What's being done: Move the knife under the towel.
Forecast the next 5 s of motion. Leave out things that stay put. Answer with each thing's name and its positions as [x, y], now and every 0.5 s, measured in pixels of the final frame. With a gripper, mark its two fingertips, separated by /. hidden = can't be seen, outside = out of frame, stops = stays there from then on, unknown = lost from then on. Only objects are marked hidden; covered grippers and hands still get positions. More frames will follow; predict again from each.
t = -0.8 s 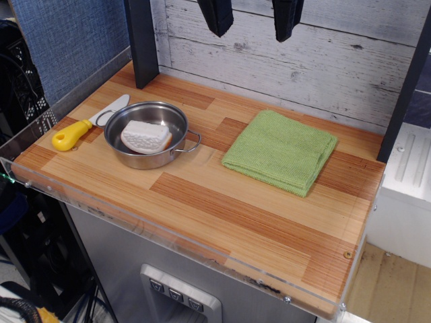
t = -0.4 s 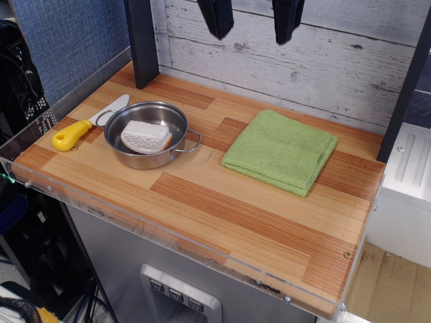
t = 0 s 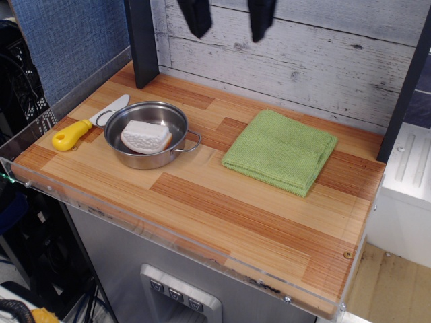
toy knife with yellow handle: [89, 123] [89, 123] [89, 123] [89, 123] [89, 123] [88, 123] [86, 122] [82, 121] [75, 118] stops
small steel pot: [146, 135] [146, 135] [146, 135] [146, 135] [146, 135] [155, 135] [169, 135] [181, 135] stops
white and orange toy food: [146, 137] [146, 137] [146, 137] [146, 137] [146, 137] [155, 137] [169, 137] [180, 137] stops
black robot gripper: [199, 37]/[257, 42] [126, 39]/[177, 44] [71, 52]/[116, 57] [42, 84]/[83, 88] [32, 110]/[70, 114] [48, 123]/[86, 131] [64, 134]/[101, 144] [72, 141]/[109, 153] [60, 137]/[96, 147] [55, 132]/[91, 142] [45, 125]/[81, 135]

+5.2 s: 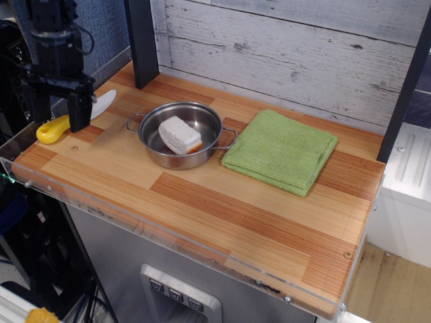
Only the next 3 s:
toy knife with yellow handle: [75, 118] [77, 119] [91, 122] [76, 84] [104, 27] [225, 119] [298, 174]
black robot gripper: [42, 123]/[77, 132] [44, 129]/[79, 139] [57, 136]/[86, 146] [49, 115]/[76, 120] [76, 59]/[108, 67] [189, 151]/[221, 166] [257, 207]/[289, 225]

